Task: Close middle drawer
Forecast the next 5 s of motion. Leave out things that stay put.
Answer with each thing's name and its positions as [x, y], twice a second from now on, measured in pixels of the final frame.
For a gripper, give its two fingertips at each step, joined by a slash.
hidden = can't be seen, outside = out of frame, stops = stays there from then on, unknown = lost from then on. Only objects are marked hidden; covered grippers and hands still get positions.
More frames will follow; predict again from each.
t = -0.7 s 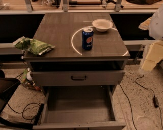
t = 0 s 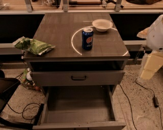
robot gripper: [137, 36]/[140, 80] [133, 71]/[137, 95] [132, 96]/[133, 103] [131, 101]/[133, 106] [126, 107]/[127, 112] [121, 115]/[123, 119] [122, 123]/[125, 126] [120, 125]/[122, 128] [116, 125]/[119, 128] [113, 125]/[116, 127] [110, 124]/[113, 126]

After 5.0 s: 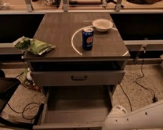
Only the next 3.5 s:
gray drawer with black handle: [79, 109] [79, 107] [79, 105] [79, 102] [79, 97] [79, 95] [79, 94] [79, 92]
robot gripper: [110, 124]/[113, 126] [108, 123]/[111, 124] [106, 121]/[109, 122] [103, 117]/[106, 118] [99, 111]/[102, 112] [97, 107]/[100, 108] [96, 105]/[99, 106] [96, 103]/[99, 104]

